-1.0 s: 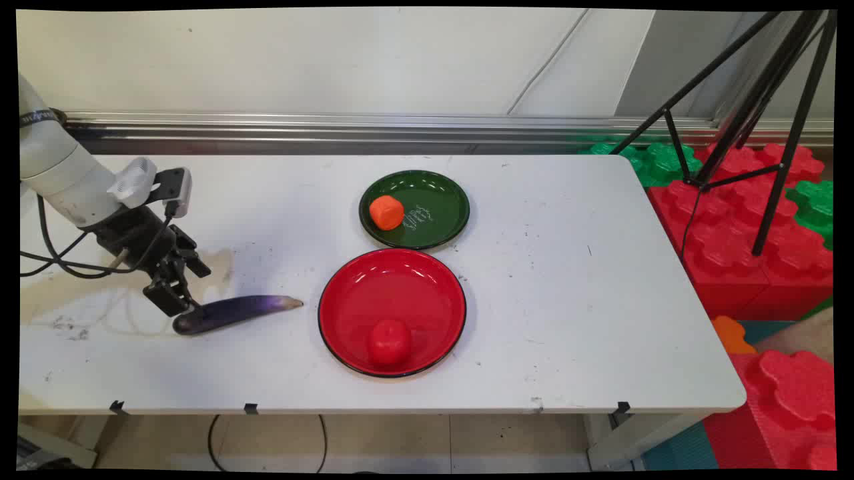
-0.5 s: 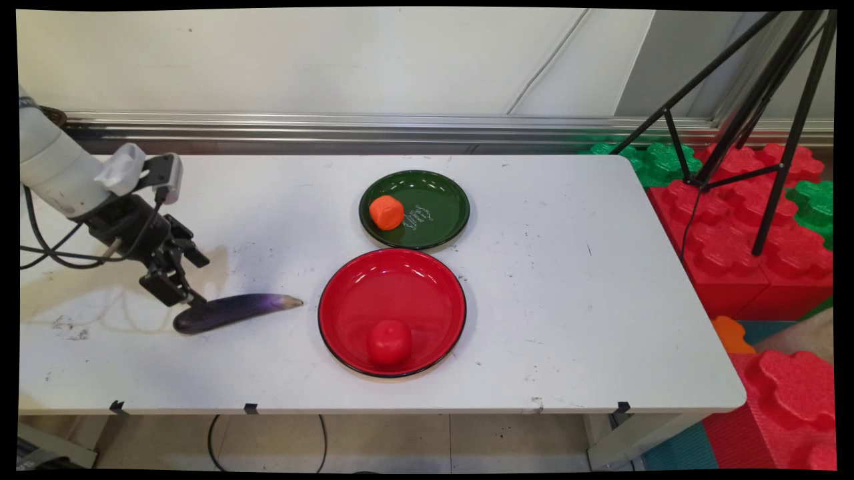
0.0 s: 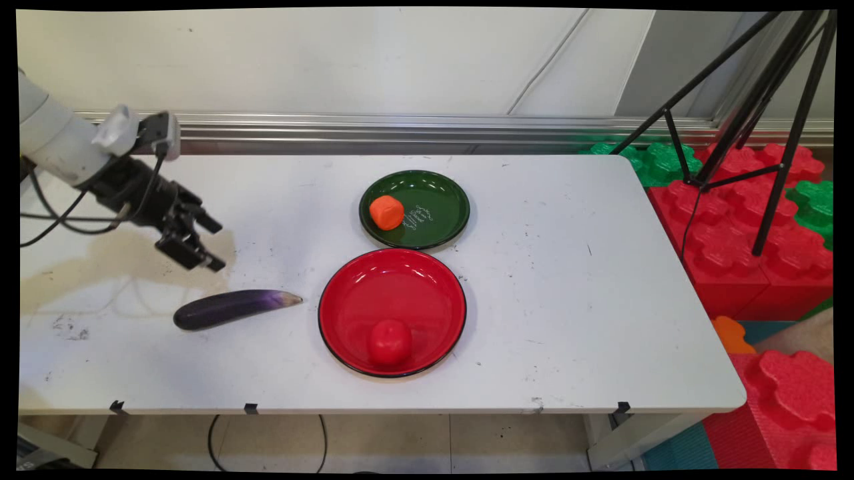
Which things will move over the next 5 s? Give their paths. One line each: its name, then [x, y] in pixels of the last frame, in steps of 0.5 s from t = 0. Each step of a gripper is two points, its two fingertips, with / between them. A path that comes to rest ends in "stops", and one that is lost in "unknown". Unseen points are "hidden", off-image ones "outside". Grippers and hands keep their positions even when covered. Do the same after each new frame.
orange fruit: [387, 212] [387, 212] [387, 212] [387, 212] [387, 212] [387, 212] [387, 212] [379, 205] [372, 198] [362, 192] [328, 191]
robot gripper: [220, 267]/[219, 228] [264, 237]/[258, 200] [307, 207]/[298, 173] [346, 191]/[334, 160] [371, 204]/[361, 175] [384, 213]/[372, 187] [396, 223]/[384, 199] [389, 215]/[378, 193] [382, 208]/[372, 187] [373, 201]/[365, 181] [339, 202]/[331, 180]

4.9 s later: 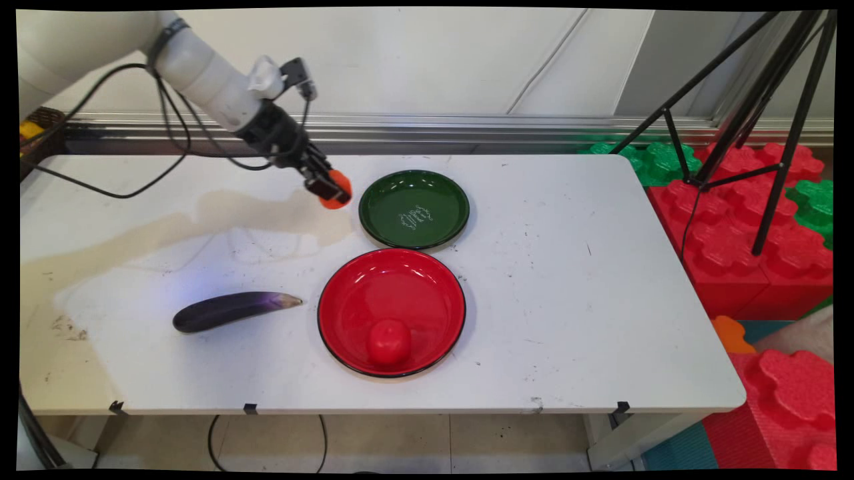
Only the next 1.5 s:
orange fruit: [334, 189] [294, 203] [277, 218] [271, 227]
robot gripper: [344, 200]/[336, 179] [303, 215]/[299, 192] [286, 229]/[282, 208] [280, 239]/[276, 216]

